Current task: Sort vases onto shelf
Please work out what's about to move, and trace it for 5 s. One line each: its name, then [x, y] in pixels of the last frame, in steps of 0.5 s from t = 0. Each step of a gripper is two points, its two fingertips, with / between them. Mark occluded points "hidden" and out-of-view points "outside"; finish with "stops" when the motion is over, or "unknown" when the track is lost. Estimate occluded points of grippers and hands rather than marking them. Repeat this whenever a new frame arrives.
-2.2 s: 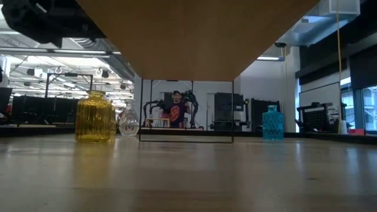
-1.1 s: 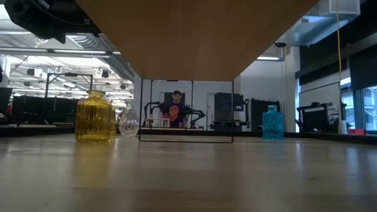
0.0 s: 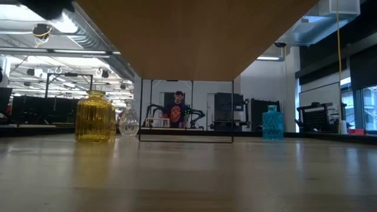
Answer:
amber ribbed glass vase: [104, 118] [104, 118] [104, 118] [104, 118] [104, 118] [104, 118] [103, 118] [108, 117] [119, 117] stops
robot's left gripper: outside [136, 26]/[136, 25] [138, 32]/[138, 32] [129, 62]/[130, 62] [116, 77]/[123, 75] [108, 97]/[116, 95] [101, 103]/[109, 102] [100, 108]/[100, 108] [101, 98]/[101, 98] [122, 93]/[123, 92] [120, 94]/[118, 96]

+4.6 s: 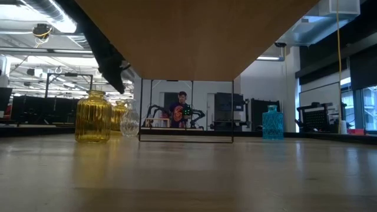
amber ribbed glass vase: [121, 117] [121, 117] [120, 118] [115, 119] [102, 66] [99, 32] [97, 24] [94, 21] hidden hidden hidden
robot's left gripper: [122, 93]/[123, 92] [120, 95]/[119, 97] [120, 107]/[118, 110] [110, 109]/[110, 109] [95, 61]/[95, 60] outside outside outside outside outside outside
robot's right gripper: outside outside outside outside outside outside outside [251, 4]/[248, 21] [235, 31]/[236, 46] [246, 29]/[246, 43] outside

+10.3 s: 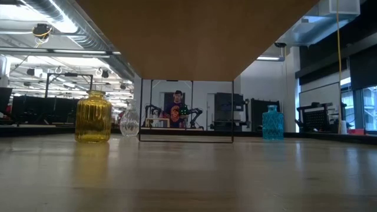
amber ribbed glass vase: [94, 117] [94, 117] [94, 117] [94, 117] [94, 117] [94, 117] [94, 117] [94, 117] [96, 117] [86, 114] [68, 110]
robot's left gripper: outside outside outside outside outside outside [70, 31]/[70, 31] [97, 54]/[95, 53] [100, 86]/[93, 85] [92, 104]/[91, 103] [74, 47]/[73, 46]

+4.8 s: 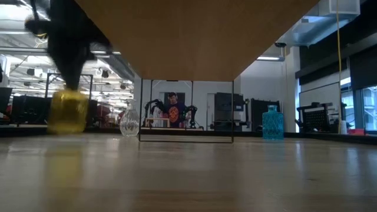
robot's left gripper: [74, 88]/[73, 88] outside outside outside outside outside outside outside outside outside outside
robot's right gripper: outside outside outside outside outside outside outside outside outside outside outside/[220, 7]

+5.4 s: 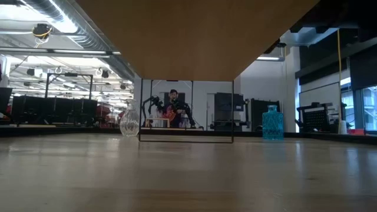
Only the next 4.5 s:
robot's right gripper: outside/[220, 12] outside/[220, 14] outside/[206, 19] outside/[207, 31] outside/[209, 29] outside/[209, 28] outside/[207, 30] outside/[208, 39] outside/[214, 36] outside/[225, 38]

